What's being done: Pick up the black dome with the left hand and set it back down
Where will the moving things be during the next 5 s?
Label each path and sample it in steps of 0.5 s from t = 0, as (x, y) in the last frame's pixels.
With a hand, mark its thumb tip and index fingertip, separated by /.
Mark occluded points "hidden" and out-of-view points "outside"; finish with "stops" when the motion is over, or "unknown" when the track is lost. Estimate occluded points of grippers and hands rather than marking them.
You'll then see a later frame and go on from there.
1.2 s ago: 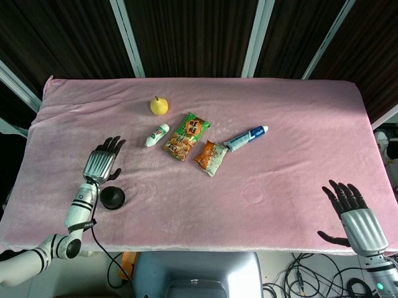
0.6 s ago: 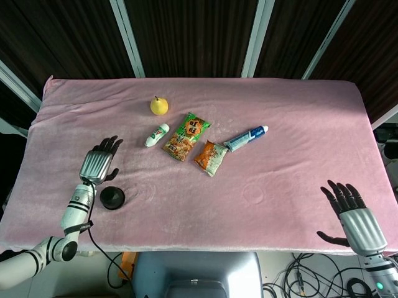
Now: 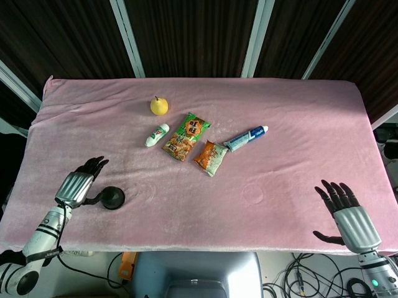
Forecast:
black dome lid: (113, 198) (113, 198) (113, 198) (113, 198) (110, 197) (92, 182) (95, 180) (98, 182) (87, 177) (109, 184) (112, 190)
black round base with dice: (113, 197) (113, 197) (113, 197) (114, 197) (111, 196) (93, 182) (97, 180) (100, 182) (88, 176) (111, 184) (113, 190)
left robot hand: (102, 193)/(108, 160) (108, 205)/(115, 172) (114, 210)/(121, 178) (118, 207)/(123, 177) (116, 207)/(120, 183) (99, 194)/(103, 173) (103, 193)/(104, 170) (105, 195)/(107, 172) (95, 188)/(99, 168) (117, 197)/(116, 173) (119, 202)/(120, 180)
right robot hand: (313, 232)/(315, 187) (313, 233)/(314, 187) (312, 233)/(312, 188) (311, 233)/(311, 189) (310, 233)/(309, 189) (310, 234)/(309, 189) (309, 234)/(308, 190) (309, 234)/(307, 190) stops

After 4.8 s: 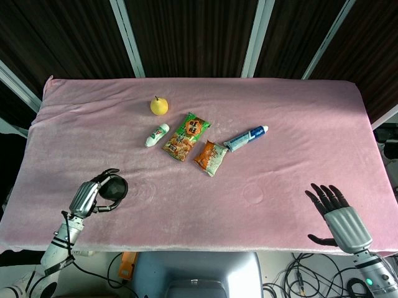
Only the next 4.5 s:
black dome lid: (113, 188) (110, 194) (110, 194) (110, 194) (109, 194) (109, 194) (109, 193) (106, 189) (94, 195) (86, 200)
left robot hand: (121, 199)/(120, 176) (116, 206)/(119, 185) (115, 206)/(121, 181) (111, 208)/(118, 182) (110, 206)/(118, 177) (108, 204)/(116, 174) (109, 202)/(113, 181) (106, 199)/(109, 180) (94, 205)/(97, 186) (84, 210)/(89, 187)

